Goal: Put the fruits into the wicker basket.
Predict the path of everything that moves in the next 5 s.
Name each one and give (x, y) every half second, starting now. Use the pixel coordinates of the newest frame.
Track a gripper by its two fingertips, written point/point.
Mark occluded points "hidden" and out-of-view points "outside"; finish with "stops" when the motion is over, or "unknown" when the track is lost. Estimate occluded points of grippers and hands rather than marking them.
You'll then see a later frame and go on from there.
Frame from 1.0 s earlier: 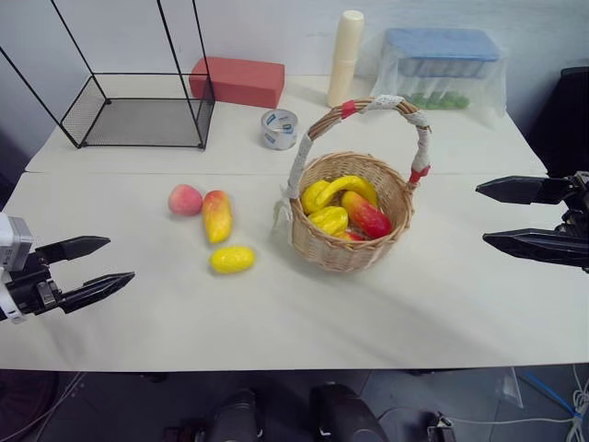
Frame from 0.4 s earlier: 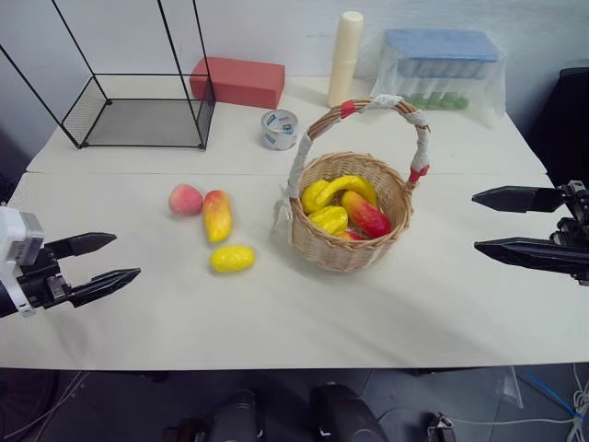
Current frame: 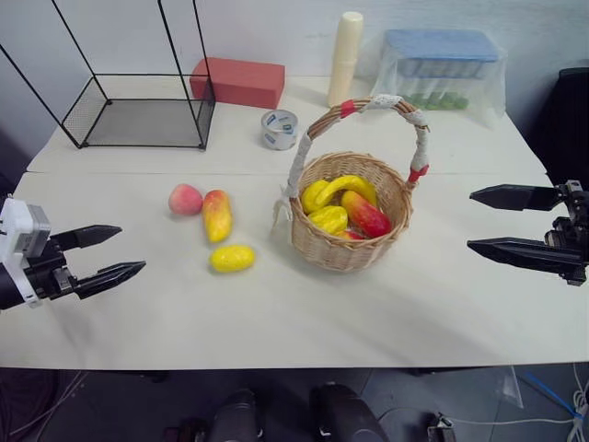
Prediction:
pink peach: (186, 200) (189, 198) (189, 198) (189, 193) (215, 183) (336, 192) (355, 221) (377, 224) (378, 224) (383, 224) (378, 224)
yellow lemon: (232, 259) (235, 255) (235, 255) (239, 254) (241, 253) (242, 252) (242, 252) (242, 252) (242, 252) (266, 236) (354, 178)
red and yellow mango: (217, 215) (220, 214) (220, 214) (225, 211) stops
wicker basket: (352, 202) (354, 201) (354, 201) (360, 200) (361, 200) (361, 200) (361, 200) (361, 200) (361, 200) (366, 201) (361, 200)
left gripper: (122, 229)/(146, 263) (139, 195)/(173, 215) (168, 185)/(199, 203) (180, 184)/(202, 198) (214, 175)/(232, 196) (335, 175)/(350, 208) (329, 181)/(349, 219) (240, 181)/(253, 221) (244, 228)/(250, 263) (268, 224)/(272, 252) (350, 167)/(365, 192)
right gripper: (468, 196)/(467, 243) (451, 163)/(443, 223) (439, 166)/(428, 227) (444, 163)/(429, 224) (456, 175)/(436, 232) (476, 193)/(446, 244) (476, 199)/(444, 249) (462, 192)/(433, 241) (455, 192)/(428, 240) (451, 192)/(425, 242) (452, 193)/(424, 245)

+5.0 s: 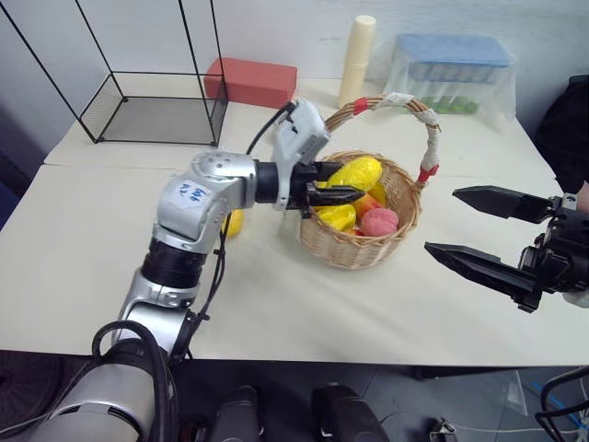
pink peach: (378, 224) (373, 225) (386, 228) (381, 227) (381, 227) (379, 227) (370, 227) (370, 227) (387, 221) (429, 206) (514, 246)
yellow lemon: (354, 178) (336, 216) (351, 218) (346, 218) (346, 218) (344, 218) (335, 216) (335, 216) (351, 210) (391, 192) (478, 224)
red and yellow mango: (228, 211) (228, 211) (240, 208) (239, 206) (252, 199) (343, 199) (372, 190) (375, 198) (392, 191) (432, 174) (524, 220)
wicker basket: (361, 200) (357, 199) (371, 202) (366, 201) (366, 201) (365, 200) (357, 199) (357, 199) (375, 192) (419, 173) (503, 214)
left gripper: (350, 167)/(365, 192) (294, 154)/(311, 191) (219, 202)/(230, 203) (238, 206)/(250, 212) (244, 201)/(254, 214) (322, 185)/(333, 219) (333, 171)/(350, 207) (293, 175)/(295, 224) (295, 168)/(294, 221) (301, 156)/(301, 207) (306, 156)/(305, 206)
right gripper: (452, 193)/(424, 245) (452, 195)/(423, 246) (446, 194)/(421, 245) (439, 192)/(415, 243) (439, 194)/(414, 244) (442, 195)/(414, 244) (453, 201)/(419, 242) (458, 191)/(420, 209) (459, 176)/(433, 184) (499, 167)/(486, 175) (582, 222)/(572, 231)

